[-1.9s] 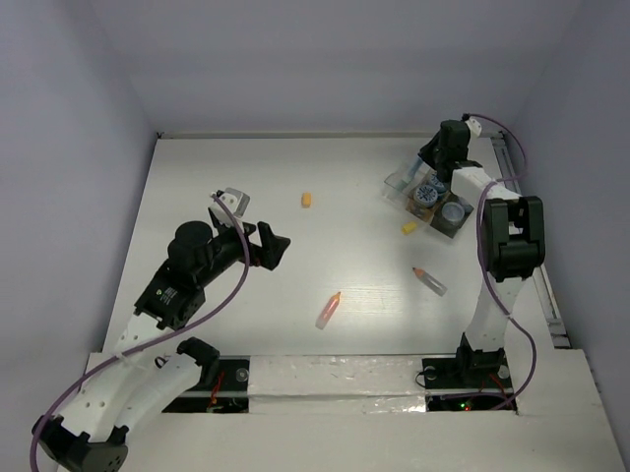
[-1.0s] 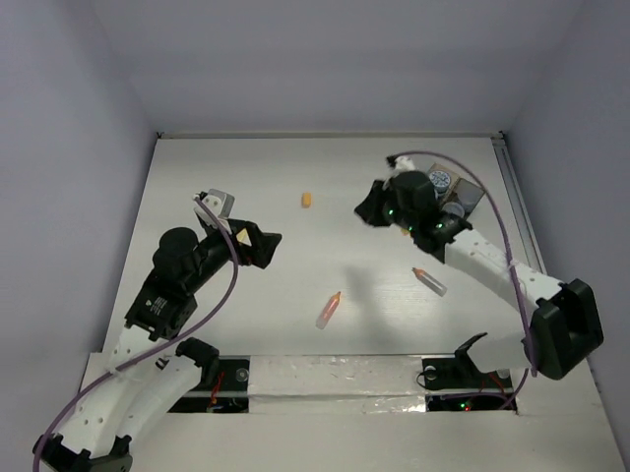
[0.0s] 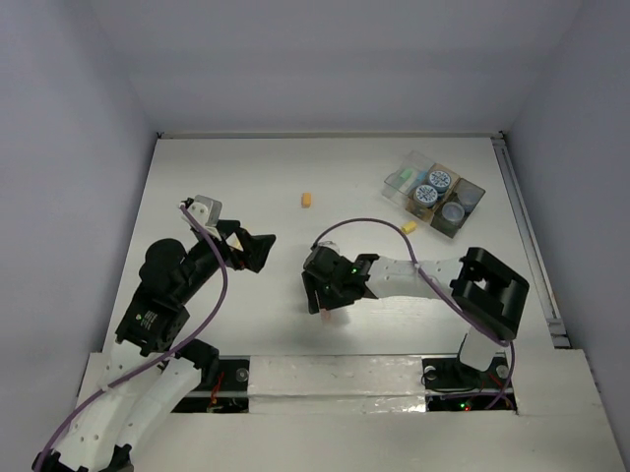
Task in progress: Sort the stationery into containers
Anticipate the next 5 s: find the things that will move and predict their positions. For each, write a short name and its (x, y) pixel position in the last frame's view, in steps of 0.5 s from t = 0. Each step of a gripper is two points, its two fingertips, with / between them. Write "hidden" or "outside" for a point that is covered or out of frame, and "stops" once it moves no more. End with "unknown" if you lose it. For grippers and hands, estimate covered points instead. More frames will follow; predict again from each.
pink-orange highlighter: (328, 306) (328, 309) (329, 309) (326, 309) (326, 307) (326, 302) (327, 265) (321, 237) (316, 232) (314, 235) (313, 242)
robot's left gripper: (241, 221)/(275, 235) (242, 222)/(276, 234) (242, 221)/(276, 233) (241, 221)/(275, 233) (241, 221)/(275, 232) (243, 221)/(276, 232) (267, 229)/(290, 238) (302, 255)/(321, 258) (312, 244)/(327, 247) (321, 244)/(325, 245) (314, 250)/(318, 250)
robot's right gripper: (311, 309)/(332, 304) (312, 303)/(333, 295) (318, 301)/(340, 281) (325, 320)/(337, 294) (323, 313)/(330, 297) (318, 304)/(322, 297) (330, 263)/(337, 259) (314, 230)/(322, 228) (308, 230)/(315, 228) (308, 231)/(315, 229) (318, 223)/(336, 219)

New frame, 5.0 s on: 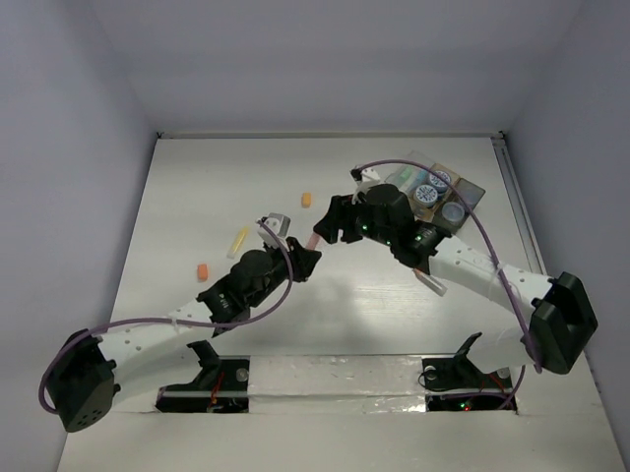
pink-orange highlighter: (313, 242) (293, 230) (290, 231) (291, 233) (293, 233) (289, 228) (289, 227) (291, 227) (291, 227) (294, 228) (298, 229)
light orange highlighter cap: (306, 200) (306, 200) (306, 200) hidden hidden hidden hidden hidden hidden (334, 257) (334, 257)
robot's left gripper: (315, 250)/(318, 250) (297, 243)/(300, 244) (293, 246)/(296, 247) (294, 249)/(297, 250) (297, 248)/(301, 249) (293, 241)/(296, 242) (293, 241)/(297, 242) (293, 242)/(297, 243) (293, 242)/(297, 242) (297, 242)/(300, 243) (308, 245)/(311, 246)
robot's right gripper: (316, 225)/(335, 221) (316, 206)/(334, 206) (297, 203)/(321, 202) (302, 206)/(308, 205) (322, 263)/(337, 250) (322, 273)/(343, 259) (317, 289)/(338, 278) (314, 275)/(337, 265) (316, 272)/(340, 261) (319, 246)/(334, 231) (298, 246)/(310, 229)

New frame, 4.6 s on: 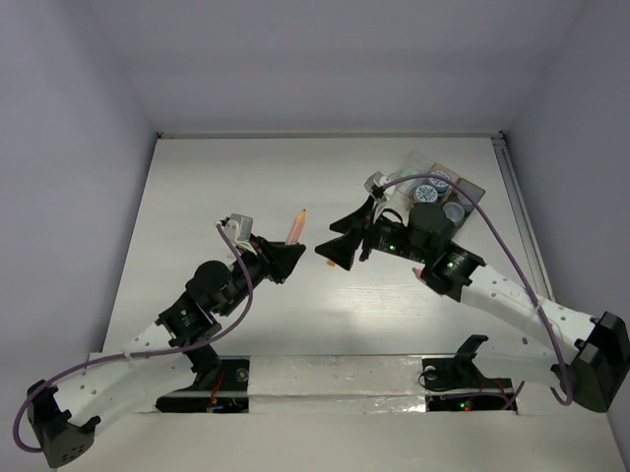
pink-orange highlighter: (295, 229) (299, 230) (303, 230) (304, 234) (304, 237) (299, 236) (290, 233) (293, 242) (294, 243) (298, 245) (303, 248)
robot's left gripper: (299, 243)/(302, 244) (310, 245)/(313, 246) (314, 246)/(316, 247) (311, 246)/(316, 248) (312, 248)/(315, 250) (307, 247)/(310, 248) (298, 243)/(301, 244) (299, 252)/(302, 253) (300, 253)/(303, 254) (303, 254)/(307, 256) (312, 259)/(315, 260)
robot's right gripper: (315, 248)/(328, 227) (295, 243)/(305, 228) (288, 229)/(292, 226) (289, 232)/(292, 228) (290, 234)/(294, 230) (296, 242)/(316, 225) (318, 250)/(347, 243) (318, 253)/(344, 250) (325, 253)/(344, 252) (334, 249)/(342, 248) (338, 216)/(346, 216)

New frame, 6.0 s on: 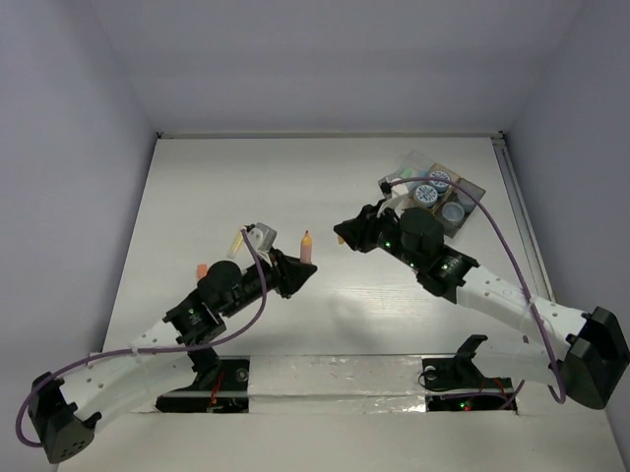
pink-orange highlighter: (306, 251) (318, 252) (329, 251) (333, 243) (332, 237) (332, 235) (332, 236) (328, 239) (325, 237) hidden (381, 188)
light orange highlighter cap: (341, 237) (341, 217) (337, 213) (333, 215) (333, 217) (332, 218) (332, 220) (329, 224) (328, 224) hidden (388, 174)
robot's left gripper: (312, 263)/(315, 265) (323, 263)/(326, 265) (334, 264)/(337, 266) (337, 256)/(340, 258) (336, 250)/(339, 252) (337, 244)/(340, 246) (337, 245)/(340, 246) (329, 253)/(332, 255) (322, 249)/(325, 251) (326, 237)/(334, 241) (306, 248)/(332, 262)
robot's right gripper: (336, 224)/(343, 221) (339, 202)/(345, 200) (335, 197)/(341, 196) (329, 201)/(336, 200) (328, 203)/(335, 201) (326, 206)/(334, 204) (327, 211)/(334, 209) (323, 223)/(329, 221) (320, 222)/(326, 220) (329, 207)/(335, 207) (396, 158)/(402, 161)

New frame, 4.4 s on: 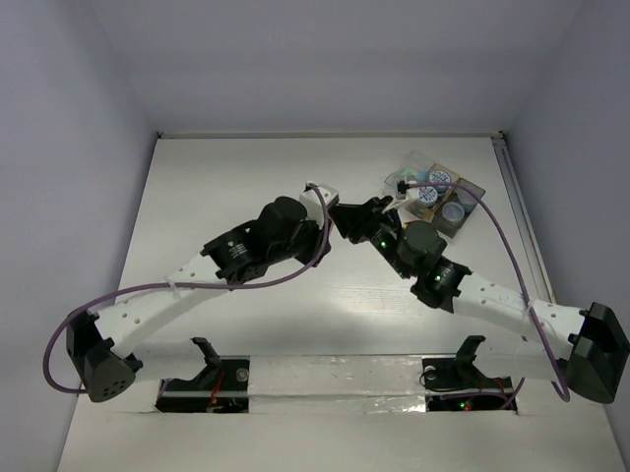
pink-orange highlighter: hidden (376, 192) (412, 164) (411, 172) (409, 179) (409, 179) (409, 179) (409, 179) (409, 179) hidden (409, 179)
light orange highlighter cap: hidden (383, 177) (420, 152) (418, 162) (416, 171) (416, 171) (416, 171) (416, 171) (416, 171) hidden (416, 171)
grey highlighter with orange tip: hidden (429, 281) (429, 281) (429, 281) (429, 281) (429, 281) (429, 281) (428, 293) (426, 306) stops
robot's left gripper: (325, 243)/(329, 245) (308, 245)/(333, 259) (301, 252)/(327, 264) (299, 251)/(325, 262) (285, 221)/(315, 234) (263, 217)/(296, 236) (257, 221)/(289, 244) (257, 220)/(289, 242) (266, 219)/(298, 240) (342, 261)/(368, 275) (417, 288)/(445, 299)
robot's right gripper: (326, 209)/(332, 208) (382, 167)/(389, 170) (425, 139)/(431, 143) (413, 142)/(433, 153) (414, 185)/(434, 189) (413, 246)/(443, 249) (404, 270)/(433, 269) (412, 283)/(420, 282) (381, 264)/(390, 262) (397, 165)/(420, 166) (419, 172)/(444, 171)

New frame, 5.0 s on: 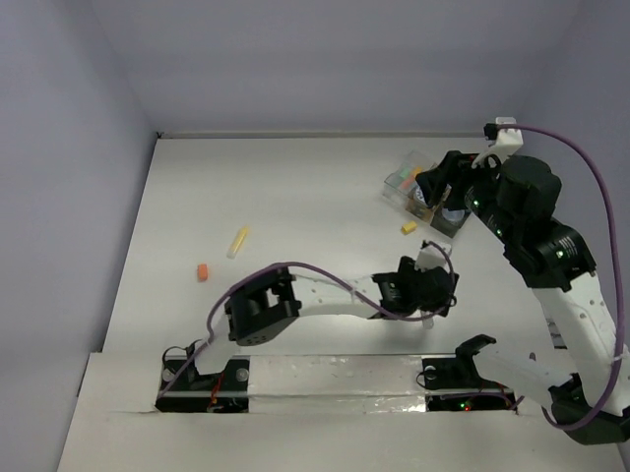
grey highlighter with orange tip: (425, 308) hidden hidden hidden (327, 249) (327, 249) (329, 238) (328, 230) (321, 229) (305, 230) (211, 201)
robot's left gripper: (417, 288)/(445, 299) (417, 307)/(432, 314) (375, 292)/(381, 294) (329, 273)/(335, 273) (324, 253)/(330, 254) (324, 254)/(331, 255) (318, 250)/(336, 253) (315, 236)/(329, 241) (333, 240)/(336, 242) (314, 235)/(317, 236) (220, 206)/(225, 206)
robot's right gripper: (419, 172)/(444, 171) (418, 185)/(442, 181) (411, 198)/(434, 194) (370, 227)/(394, 224) (330, 238)/(346, 236) (321, 240)/(327, 240) (322, 236)/(324, 236) (322, 211)/(322, 210) (317, 217)/(316, 216) (314, 220)/(314, 213) (274, 222)/(284, 213)

